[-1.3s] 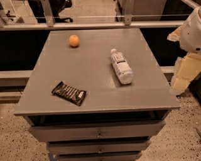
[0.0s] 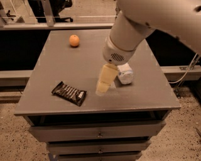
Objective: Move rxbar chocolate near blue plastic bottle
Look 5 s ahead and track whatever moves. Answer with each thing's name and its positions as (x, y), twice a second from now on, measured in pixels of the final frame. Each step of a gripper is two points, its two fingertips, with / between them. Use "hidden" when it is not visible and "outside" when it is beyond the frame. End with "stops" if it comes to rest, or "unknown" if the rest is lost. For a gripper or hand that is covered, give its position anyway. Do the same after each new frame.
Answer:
black rxbar chocolate bar: (69, 94) (69, 94) (69, 94) (69, 94) (69, 94) (70, 92) (74, 89) (88, 75) (111, 58) (131, 49) (140, 52)
robot gripper: (100, 94)/(106, 47) (79, 100)/(88, 54) (67, 104)/(77, 62) (61, 106)/(72, 70) (62, 102)/(70, 79) (64, 98)/(70, 86) (69, 94)/(74, 86) (84, 80)/(88, 71) (106, 61)/(110, 53) (126, 53)/(128, 43) (135, 56)/(135, 44)

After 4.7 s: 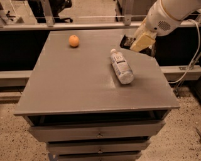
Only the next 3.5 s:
black rxbar chocolate bar: (138, 46) (140, 54) (143, 61) (145, 65) (148, 68) (147, 73) (147, 78) (146, 81)
robot gripper: (133, 50)/(134, 39) (136, 59)/(136, 46) (139, 66)/(137, 52) (141, 70)/(139, 57) (144, 73)/(142, 58) (147, 79)/(142, 54) (151, 84)/(143, 50) (153, 88)/(144, 47)

